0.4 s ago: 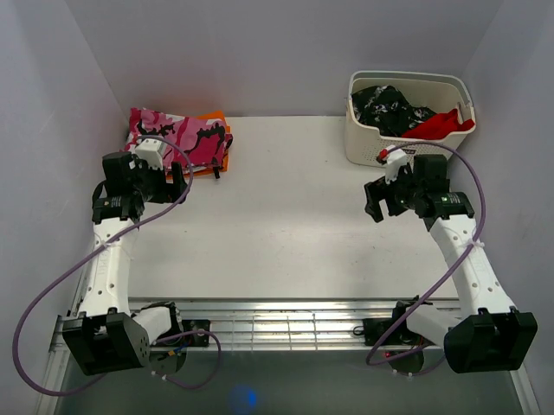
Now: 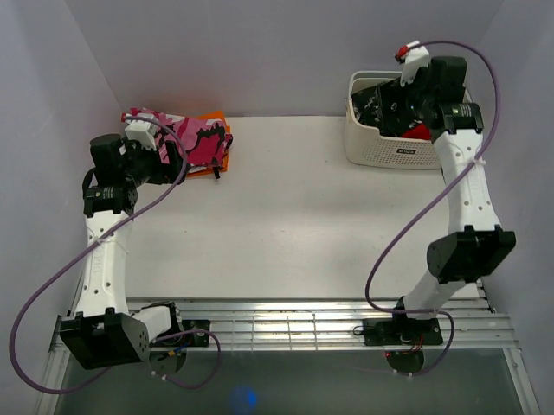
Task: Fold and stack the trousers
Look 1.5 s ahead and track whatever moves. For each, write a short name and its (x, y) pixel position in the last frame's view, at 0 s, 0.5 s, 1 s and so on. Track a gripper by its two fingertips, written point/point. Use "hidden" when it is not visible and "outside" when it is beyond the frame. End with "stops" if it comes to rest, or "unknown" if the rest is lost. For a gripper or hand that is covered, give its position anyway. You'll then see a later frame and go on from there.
red trousers: (435, 128) (435, 128) (433, 131) (423, 130)
robot's left gripper: (162, 161)/(189, 164) (168, 161)/(194, 164) (170, 170)/(195, 171) (169, 170)/(195, 170)
robot's right gripper: (379, 112)/(407, 101) (419, 105)/(449, 103) (423, 125)/(450, 125) (433, 121)/(435, 122)

